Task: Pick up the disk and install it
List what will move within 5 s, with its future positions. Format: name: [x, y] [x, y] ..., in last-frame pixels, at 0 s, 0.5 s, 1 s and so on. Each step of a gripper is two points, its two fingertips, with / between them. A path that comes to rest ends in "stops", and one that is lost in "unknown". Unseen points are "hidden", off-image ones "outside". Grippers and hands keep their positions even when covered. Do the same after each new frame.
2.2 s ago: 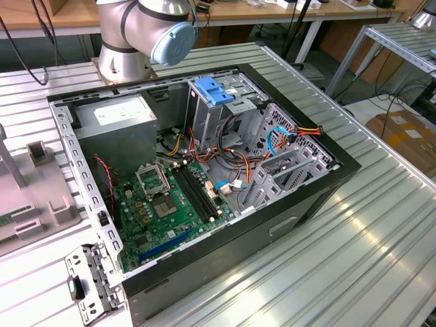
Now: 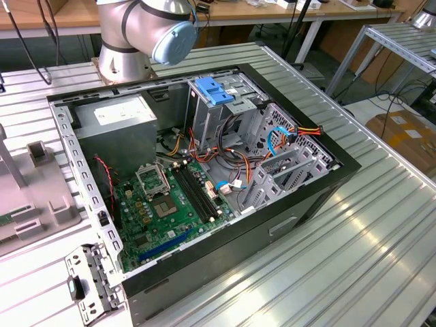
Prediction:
hard disk in blue caddy: [1, 83] [2, 78] [3, 73] [4, 67] [5, 61] [6, 55] [7, 51] [9, 48] [11, 47] [14, 45] [17, 44]

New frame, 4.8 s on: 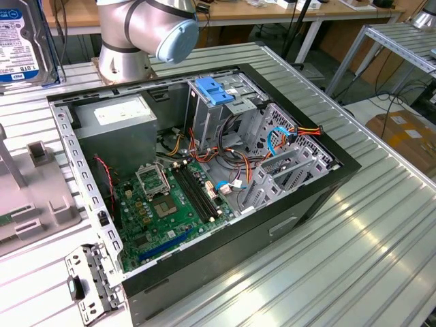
hard disk in blue caddy: [15, 44] [19, 43] [24, 42] [29, 41] [34, 40] [41, 40] [48, 39] [56, 39] [64, 38] [69, 39] [72, 41]
gripper: outside outside outside outside/[2, 34] [5, 24]/[9, 34] [12, 24]/[17, 33] [20, 23]/[25, 33] [29, 23]/[34, 32] [39, 22]/[44, 31] [48, 24]/[54, 32] [52, 26]/[58, 35]

